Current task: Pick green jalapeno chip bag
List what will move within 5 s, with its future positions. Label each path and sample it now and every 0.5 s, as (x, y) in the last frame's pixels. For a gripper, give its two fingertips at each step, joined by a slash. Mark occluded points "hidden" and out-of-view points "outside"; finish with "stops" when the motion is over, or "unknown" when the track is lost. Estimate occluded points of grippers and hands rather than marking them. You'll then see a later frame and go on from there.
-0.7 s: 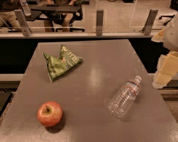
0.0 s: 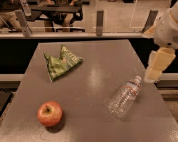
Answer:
green jalapeno chip bag: (61, 63) (61, 63) (61, 63) (61, 63) (61, 63) (61, 63) (61, 63) (61, 63) (61, 61) (61, 58) (59, 54)
robot gripper: (149, 81)/(144, 36) (130, 74)/(124, 31) (110, 69)/(100, 29) (91, 67)/(79, 32) (79, 68)/(66, 37) (72, 70)/(59, 43) (70, 70)/(57, 46) (67, 68)/(57, 51) (65, 64)/(59, 54) (63, 59)/(59, 53) (61, 55)/(58, 48)

